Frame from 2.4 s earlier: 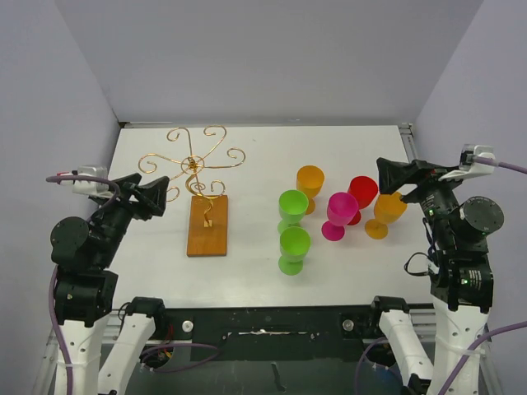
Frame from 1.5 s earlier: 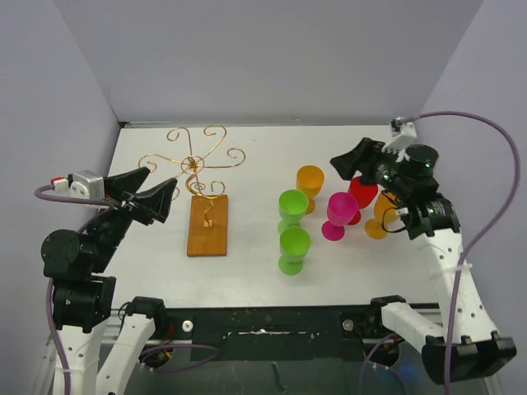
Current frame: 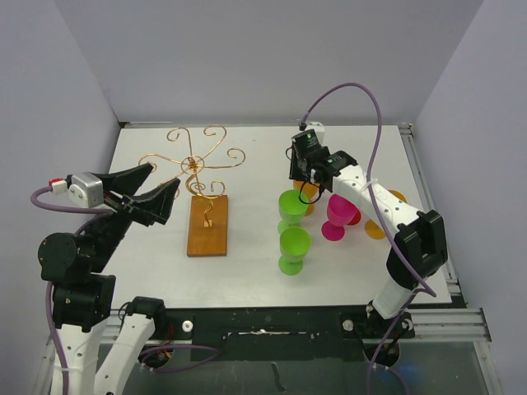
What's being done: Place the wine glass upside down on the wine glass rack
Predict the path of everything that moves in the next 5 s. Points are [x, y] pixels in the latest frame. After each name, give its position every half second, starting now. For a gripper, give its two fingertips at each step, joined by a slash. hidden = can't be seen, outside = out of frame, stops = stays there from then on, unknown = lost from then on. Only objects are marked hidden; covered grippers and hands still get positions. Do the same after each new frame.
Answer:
orange wine glass: [309, 186] [309, 186] [307, 178] [304, 156] [300, 134] [272, 116] [230, 115] [205, 123] [203, 119] [194, 121] [191, 124]
robot's left gripper: [154, 163]/[177, 174] [154, 163]/[176, 174] [155, 162]/[177, 173] [157, 160]/[179, 169] [157, 148]/[177, 155] [180, 129]/[189, 128] [188, 117]/[186, 109] [179, 113]/[176, 106] [180, 113]/[176, 105] [175, 108]/[174, 105] [168, 105]/[168, 105]
robot's right gripper: [295, 173]/[299, 173] [293, 172]/[300, 172] [295, 178]/[299, 178] [296, 177]/[296, 177] [296, 140]/[296, 140] [282, 119]/[282, 119] [225, 142]/[225, 142] [205, 149]/[205, 149] [206, 146]/[206, 146] [197, 153]/[197, 153] [192, 157]/[197, 152]

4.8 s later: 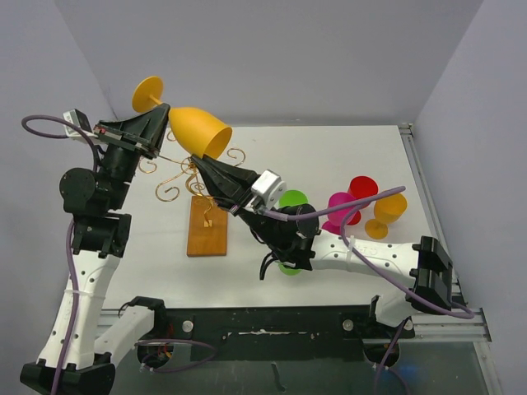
orange wine glass: [189, 123] [187, 116] [163, 94] [132, 106] [134, 130] [145, 144] [147, 152] [156, 158] [168, 160] [177, 160] [182, 159]
robot's left gripper: [167, 105]/[167, 105] [168, 94]/[168, 93] [143, 61]/[143, 61] [114, 78]/[114, 78] [132, 124]/[132, 124] [144, 125]/[144, 125] [140, 132]/[140, 132] [154, 141]/[154, 141] [171, 146]/[171, 146] [174, 148]/[174, 148] [181, 146]/[181, 146]
robot's right gripper: [195, 154]/[195, 154] [199, 166]/[216, 150] [232, 163]/[253, 147] [242, 167]/[263, 152] [239, 170]/[259, 155] [234, 173]/[254, 158] [233, 174]/[253, 159] [232, 173]/[251, 158] stops

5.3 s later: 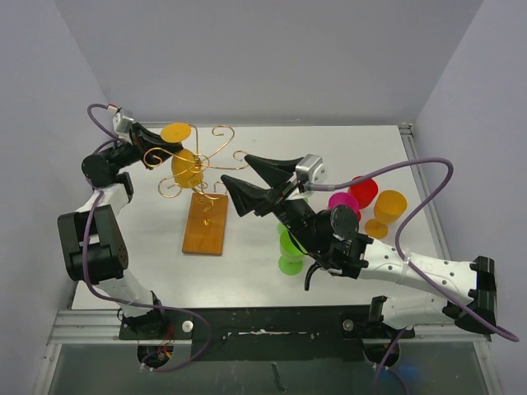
orange wine glass: [184, 159] [185, 159] [185, 160] [186, 160] [187, 159] [187, 158] [186, 155] [183, 153] [178, 156] [173, 161] [166, 166]
robot's left gripper: [182, 145]/[182, 145] [182, 145]/[182, 145] [182, 144]/[182, 144] [183, 144]/[183, 144] [185, 144]/[185, 144] [185, 143]/[185, 143] [186, 138]/[186, 138] [181, 135]/[181, 135] [174, 141]/[175, 141] [163, 140]/[175, 146] [155, 148]/[170, 152]
robot's right gripper: [225, 173]/[244, 157] [220, 156]/[241, 148] [247, 156]/[257, 156] [238, 174]/[245, 173] [238, 154]/[242, 153] [239, 159]/[244, 158] [243, 162]/[249, 161] [241, 164]/[249, 162] [242, 165]/[251, 162] [244, 161]/[256, 159] [249, 161]/[262, 158]

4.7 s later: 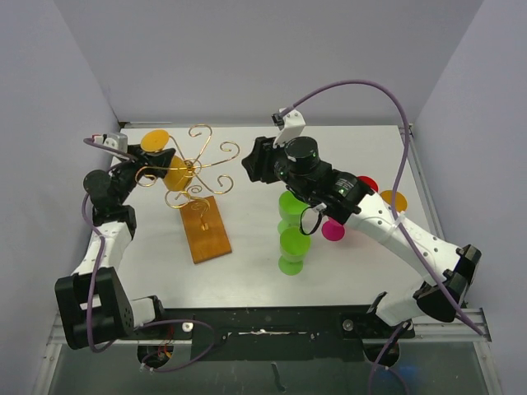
orange wine glass: [170, 163] [163, 169] [160, 175] [161, 180] [158, 181] [157, 181] [157, 181] [162, 179] [169, 177] [175, 176] [182, 173]
gold wire rack with wooden base: [200, 204] [197, 208] [196, 210] [192, 212] [190, 214] [190, 214] [190, 214] [197, 211] [206, 208] [220, 204] [229, 199]
robot's left gripper: [159, 143]/[172, 148] [152, 151]/[168, 154] [158, 157]/[173, 161] [157, 162]/[173, 166] [152, 161]/[169, 166] [151, 163]/[168, 167] [151, 163]/[169, 167] [160, 160]/[176, 167] [173, 156]/[187, 167] [182, 160]/[192, 173] [181, 158]/[190, 171]
robot's right gripper: [245, 160]/[258, 158] [250, 160]/[264, 157] [240, 163]/[254, 160] [222, 159]/[236, 157] [215, 144]/[230, 145] [211, 144]/[217, 144] [213, 146]/[213, 146] [227, 146]/[227, 146] [244, 143]/[245, 143] [256, 136]/[257, 136] [262, 132]/[262, 132]

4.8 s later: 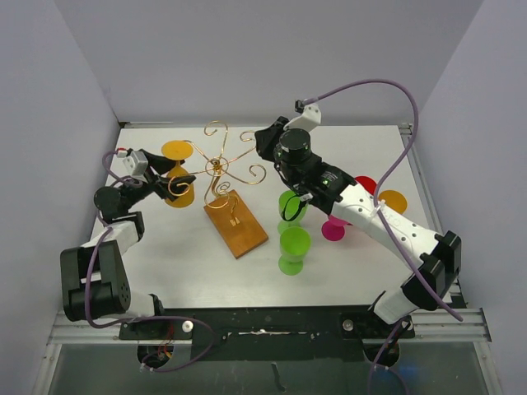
orange wine glass: [179, 177] [187, 168] [193, 163] stops
green wine glass: [292, 211] [292, 211] [292, 211] [292, 211] [292, 211] [292, 211] [294, 204] [313, 142] [296, 121] [268, 116] [240, 110]
robot's left gripper: [184, 161]/[193, 174] [180, 156]/[190, 169] [163, 153]/[178, 159] [123, 163]/[141, 157] [137, 162]/[161, 160] [162, 167]/[185, 178] [169, 161]/[191, 176] [183, 133]/[199, 147] [199, 102]/[201, 102] [218, 99]/[215, 93] [217, 96]/[215, 92]
robot's right gripper: [260, 132]/[261, 132] [269, 130]/[269, 130] [270, 123]/[274, 126] [283, 119]/[298, 125] [309, 184]/[325, 184] [306, 199]/[314, 199] [311, 194]/[311, 194] [332, 142]/[332, 142] [322, 109]/[322, 109] [291, 110]/[291, 110] [275, 116]/[275, 116]

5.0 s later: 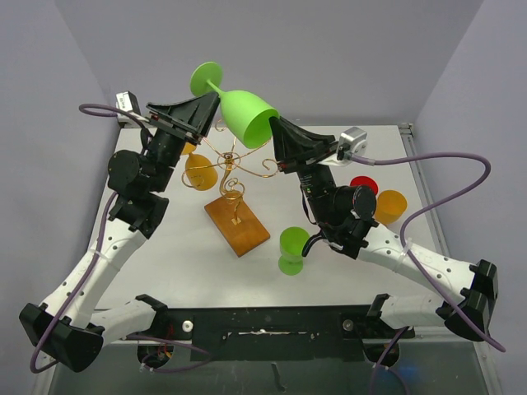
green wine glass: [239, 109] [237, 112] [235, 115] [234, 117] [232, 120] [229, 116] [230, 115] [230, 124] [221, 137] [185, 166] [175, 209]
robot's left gripper: [216, 96]/[215, 92] [217, 94]/[215, 90] [215, 92]/[214, 90] [214, 93]/[213, 92] [211, 93]/[210, 91] [211, 93]/[210, 90] [211, 93]/[210, 91] [210, 98]/[210, 97] [200, 107]/[200, 107] [169, 139]/[169, 139] [178, 189]/[178, 189]
robot's right gripper: [275, 116]/[275, 116] [272, 117]/[272, 117] [270, 120]/[270, 120] [267, 129]/[267, 129] [266, 131]/[266, 131] [267, 127]/[267, 127] [263, 126]/[263, 126] [266, 134]/[267, 134] [266, 153]/[278, 145] [290, 152]/[303, 143] [292, 156]/[307, 148]

